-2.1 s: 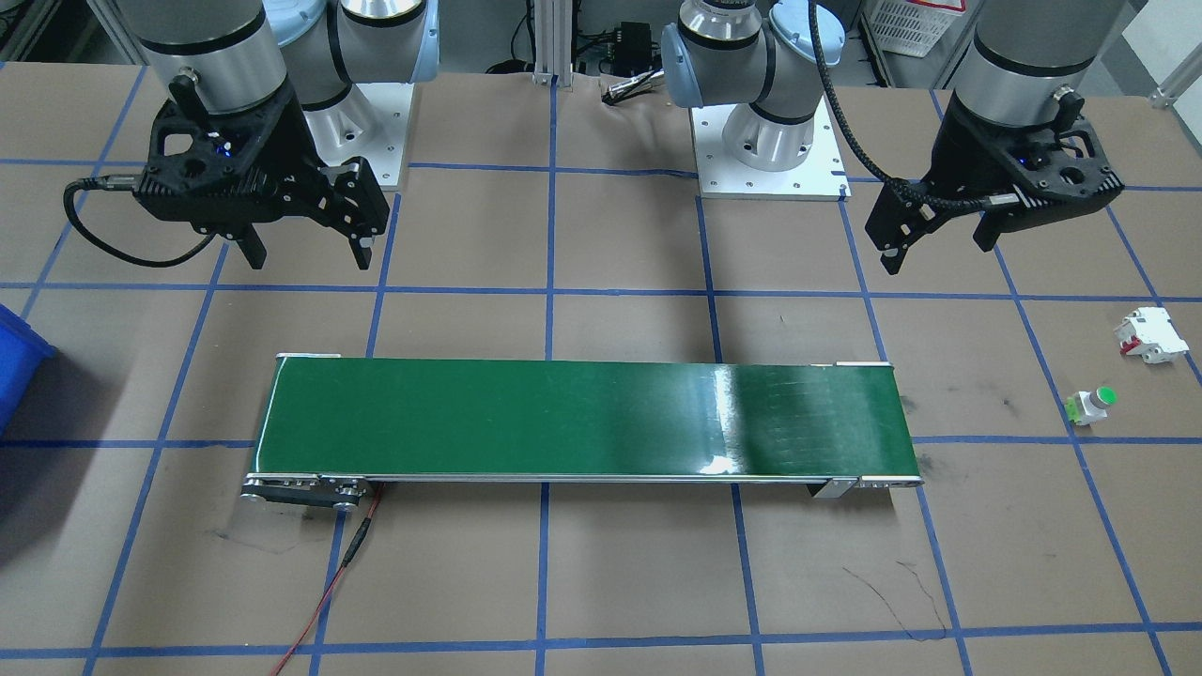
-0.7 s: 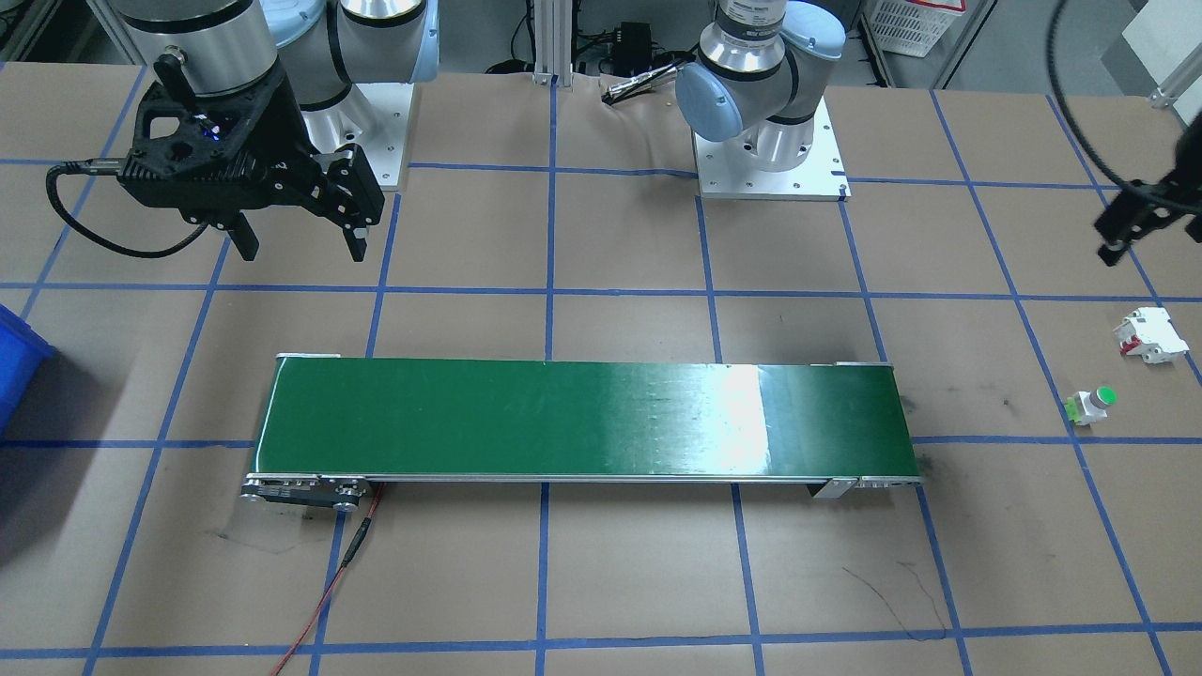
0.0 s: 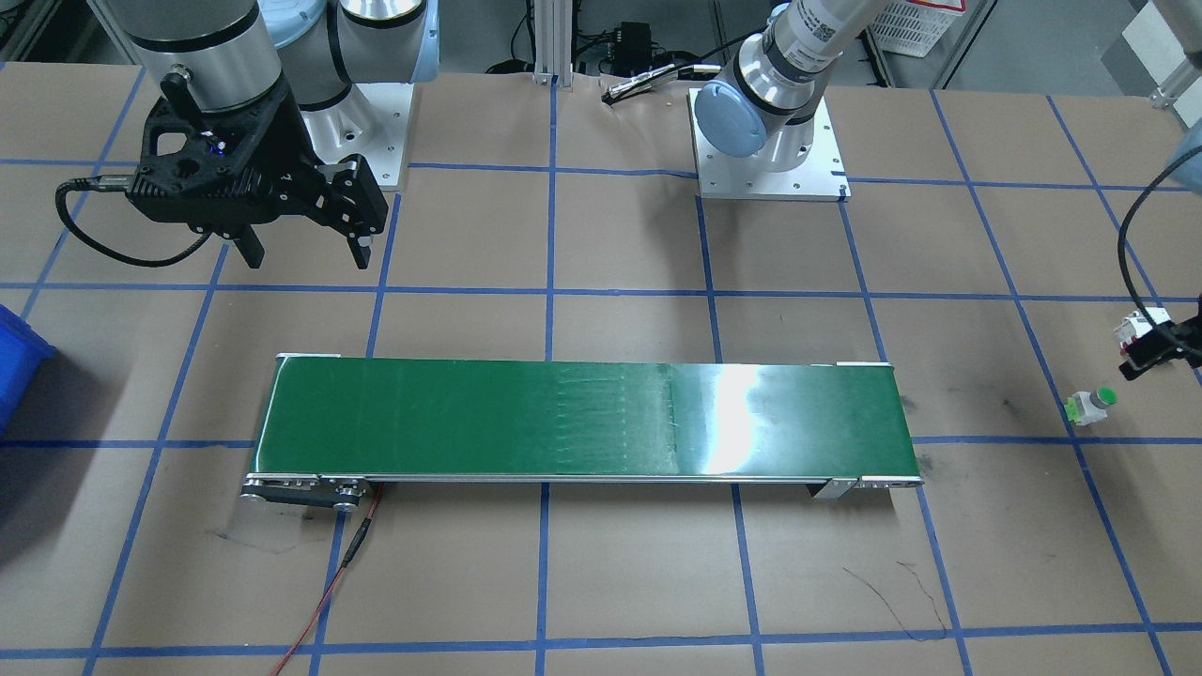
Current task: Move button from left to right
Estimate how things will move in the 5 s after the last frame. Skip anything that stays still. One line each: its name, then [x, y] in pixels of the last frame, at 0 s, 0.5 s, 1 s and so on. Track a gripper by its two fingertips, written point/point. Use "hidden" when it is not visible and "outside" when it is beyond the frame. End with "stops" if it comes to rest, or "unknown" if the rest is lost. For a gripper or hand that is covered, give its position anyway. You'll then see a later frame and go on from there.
green-capped white push button: [1089, 404] [1089, 404] [1089, 404] [1090, 403] [1110, 396] [1071, 400] [984, 413] [932, 419] [910, 418] [892, 417] [874, 415]
right gripper: [1127, 377]/[1198, 366] [1094, 395]/[1151, 386] [1070, 409]/[1115, 401] [1068, 413]/[1105, 403] [1087, 403]/[1124, 394] [1047, 405]/[1084, 397] [963, 416]/[999, 408] [912, 419]/[947, 412] [892, 418]/[926, 410] [875, 416]/[910, 409] [859, 414]/[894, 408]

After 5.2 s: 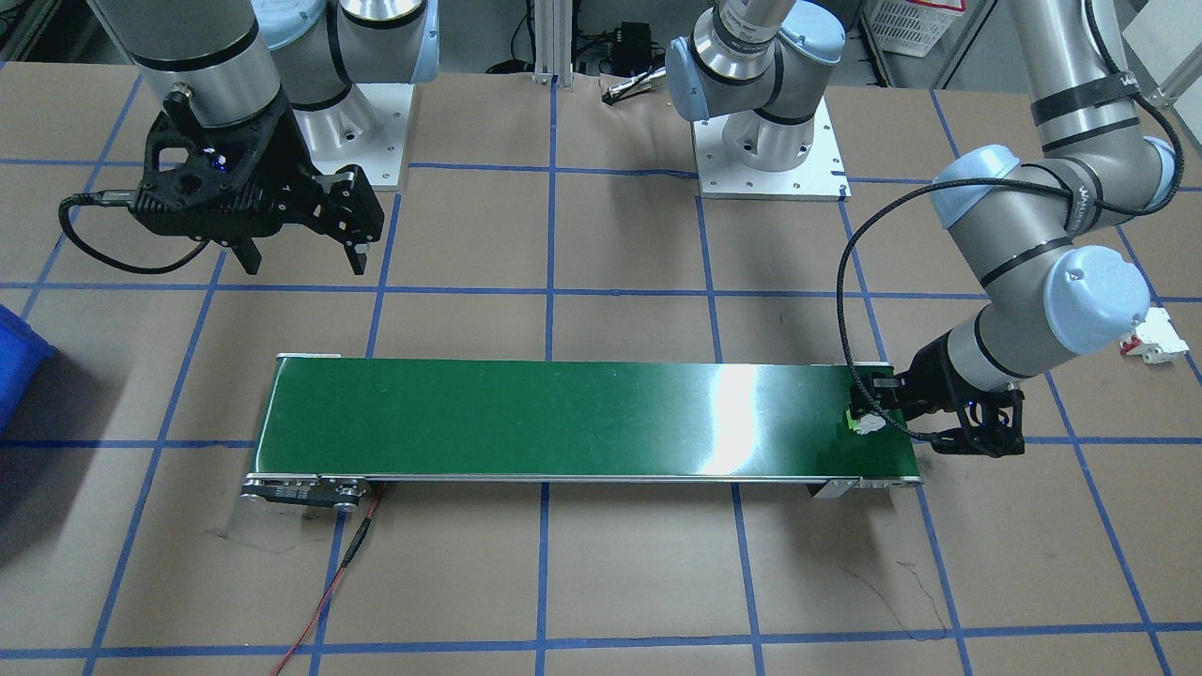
green-capped white push button: [868, 415] [820, 414] [772, 414] [727, 413] [685, 411] [632, 410] [579, 408] [531, 408] [489, 410] [448, 411] [368, 411]
left gripper: [252, 272]/[361, 272] [274, 315]/[379, 312] [296, 357]/[397, 353] [328, 393]/[424, 386] [375, 408]/[464, 399] [400, 411]/[483, 402] [424, 413]/[502, 405] [438, 415]/[507, 408] [434, 414]/[486, 410] [431, 413]/[465, 411] [354, 413]/[389, 411]
right gripper: [853, 413]/[888, 407] [862, 368]/[917, 362] [871, 323]/[945, 316] [879, 292]/[968, 284] [885, 291]/[973, 282] [886, 285]/[975, 275] [888, 280]/[977, 269] stops

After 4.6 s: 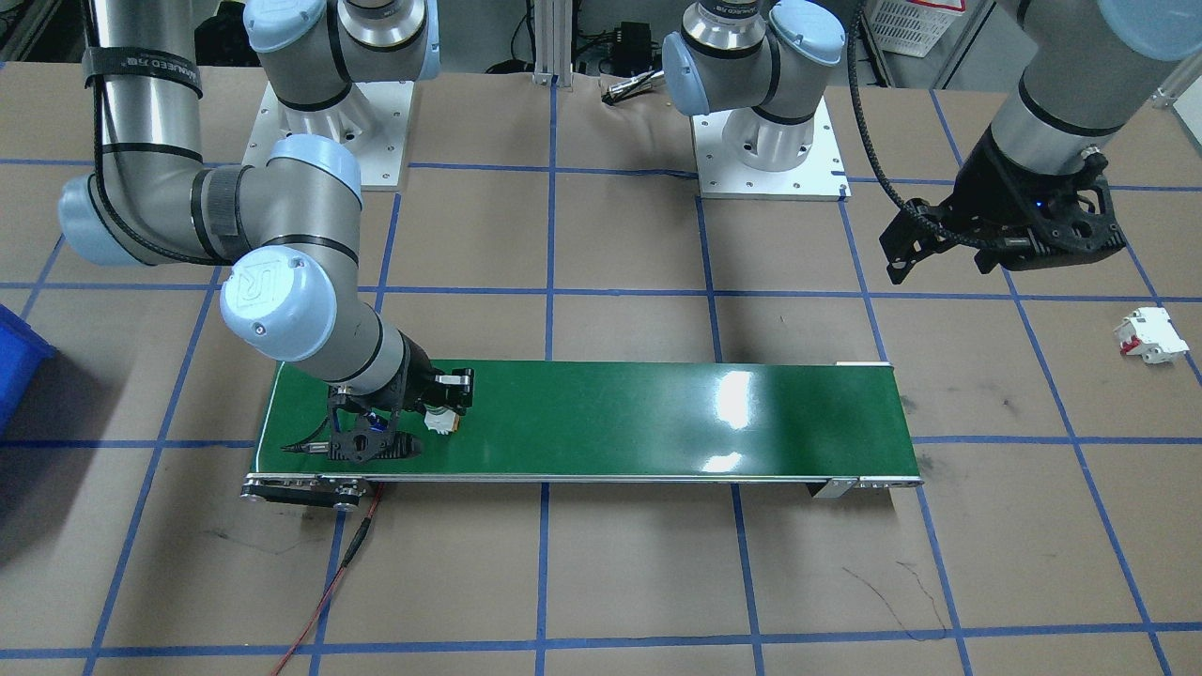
green-capped white push button: [443, 411] [358, 411] hidden hidden hidden hidden hidden hidden hidden hidden hidden
left gripper: [430, 413]/[462, 411] [343, 413]/[378, 411] outside outside outside outside outside outside outside outside outside

